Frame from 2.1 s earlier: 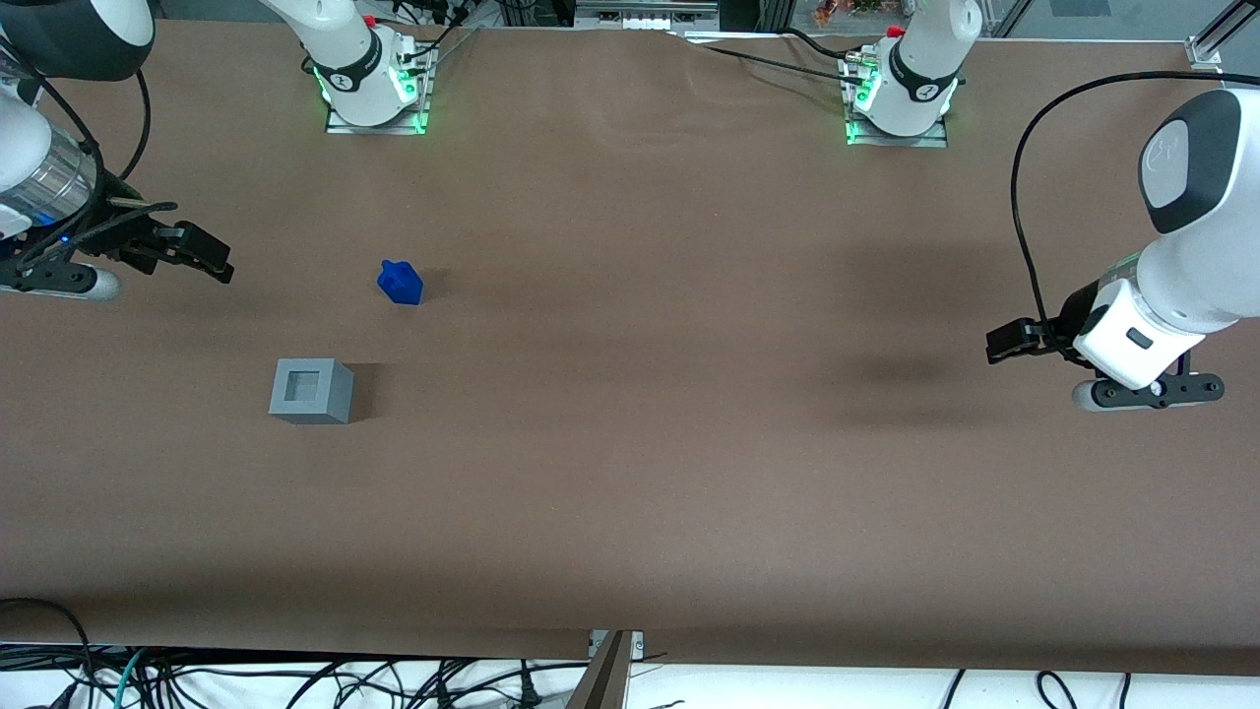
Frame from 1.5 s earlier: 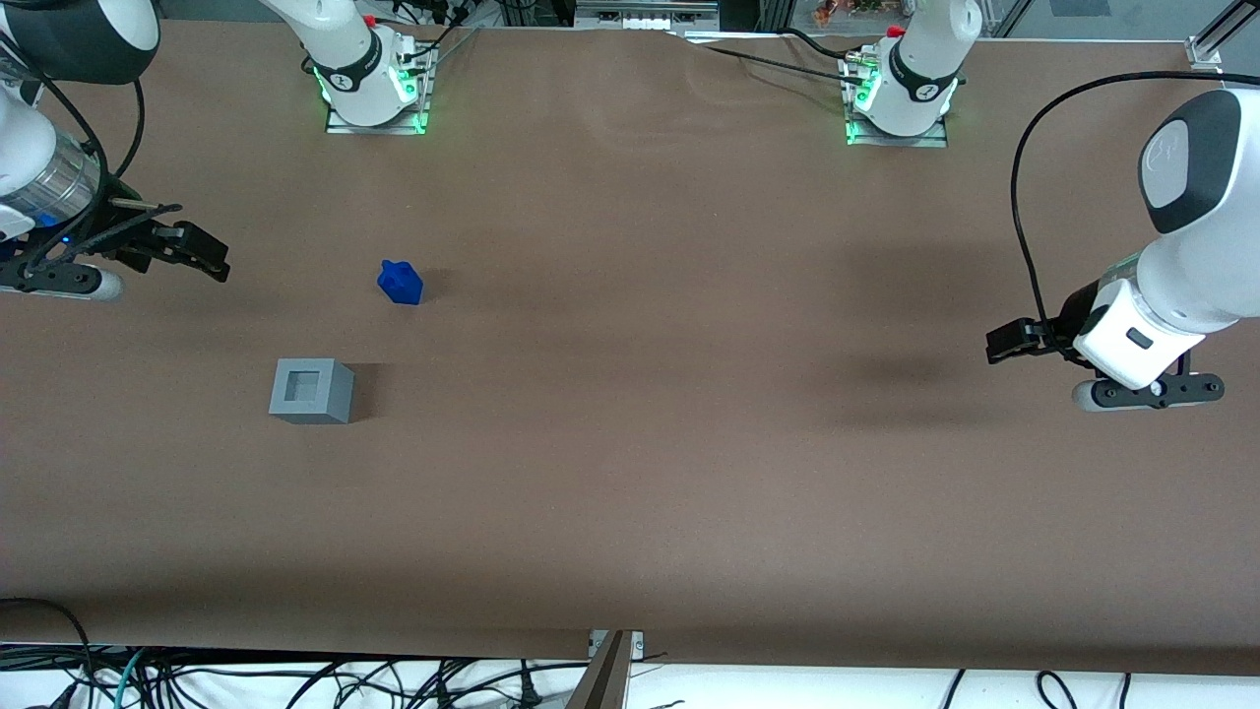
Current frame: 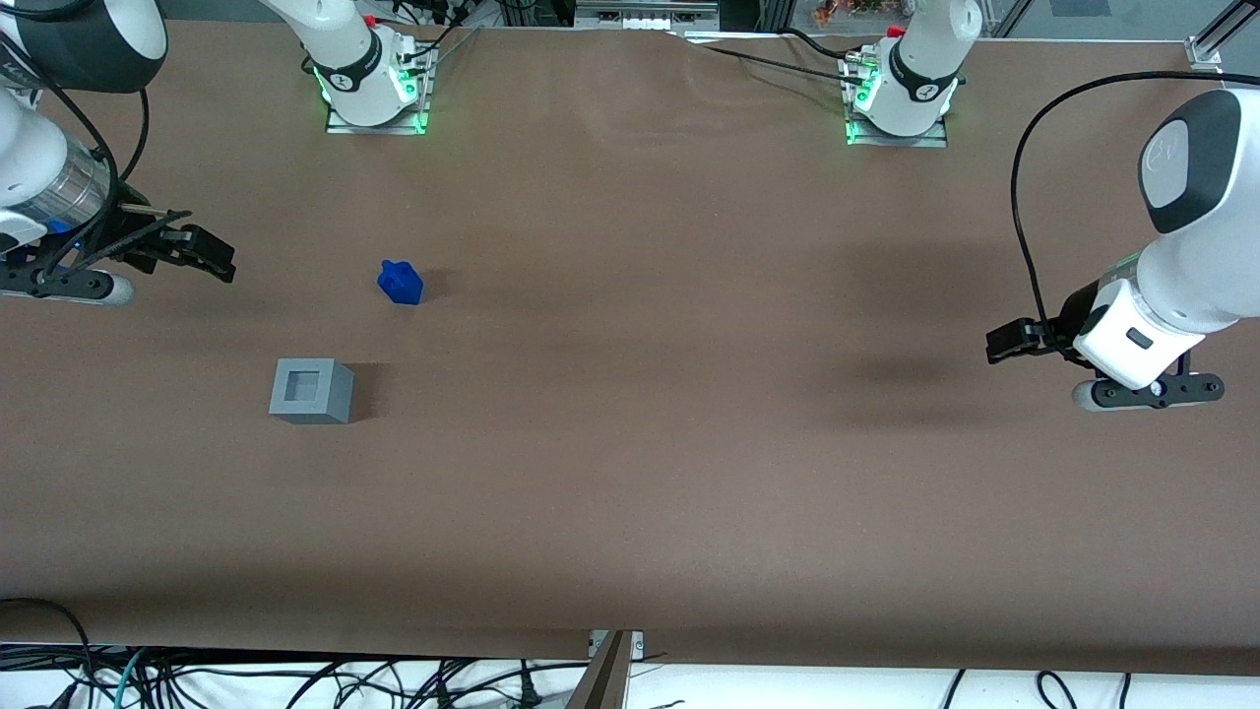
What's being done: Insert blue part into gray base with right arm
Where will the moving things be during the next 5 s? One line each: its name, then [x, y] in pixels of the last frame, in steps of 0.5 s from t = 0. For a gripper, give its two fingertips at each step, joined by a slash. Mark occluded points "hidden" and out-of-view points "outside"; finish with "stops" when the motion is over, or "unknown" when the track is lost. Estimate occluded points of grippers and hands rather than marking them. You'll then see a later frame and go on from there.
blue part: [400, 282] [400, 282] [400, 282] [400, 282] [400, 282] [400, 282] [400, 282] [400, 282] [397, 291] [308, 340] [267, 373]
gripper: [157, 269]/[228, 276] [161, 265]/[232, 272] [163, 264]/[234, 271] [237, 289]/[304, 293] [339, 306]/[395, 311] [363, 287]/[414, 292] [367, 278]/[417, 283] [376, 280]/[415, 284] [382, 284]/[408, 287] [290, 335]/[320, 338] [247, 371]/[280, 371]

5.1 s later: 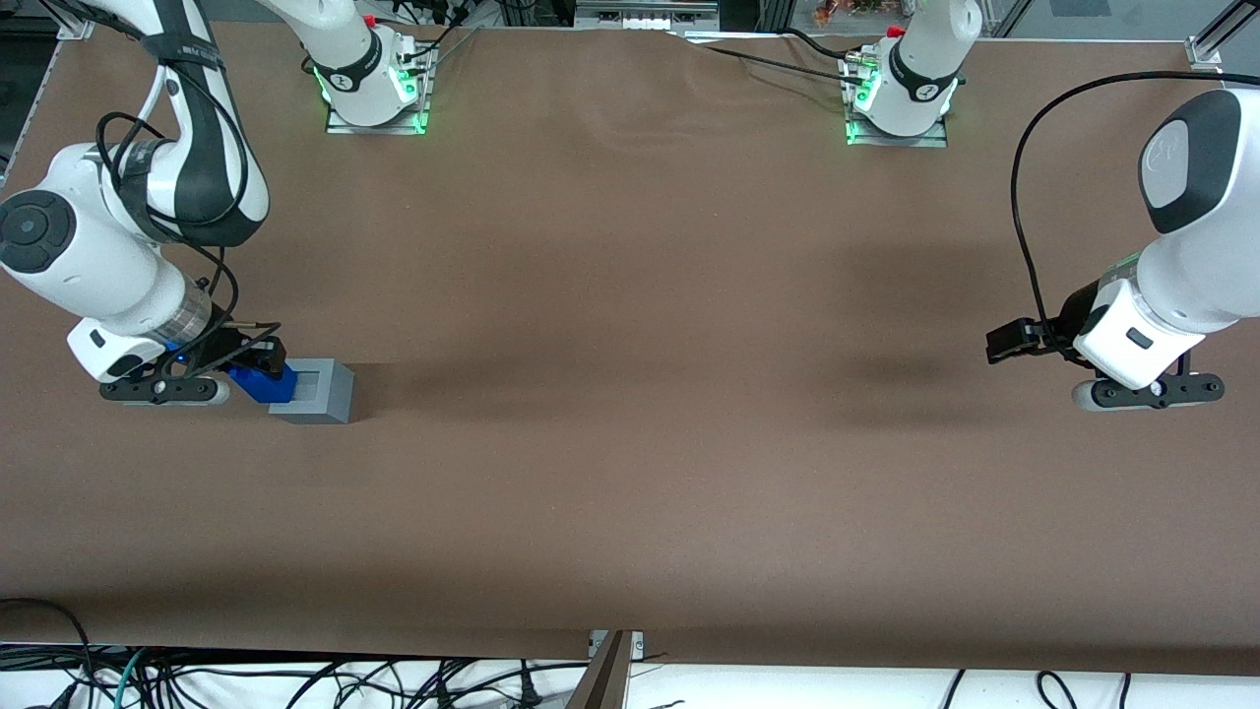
blue part: [262, 378] [270, 380] [284, 377] [289, 373] [292, 375] stops
gripper: [245, 374]/[278, 375] [253, 376]/[285, 377] [265, 374]/[296, 373] [267, 370]/[297, 369] [262, 375]/[293, 374] [264, 380]/[294, 378] [267, 380]/[297, 379] stops

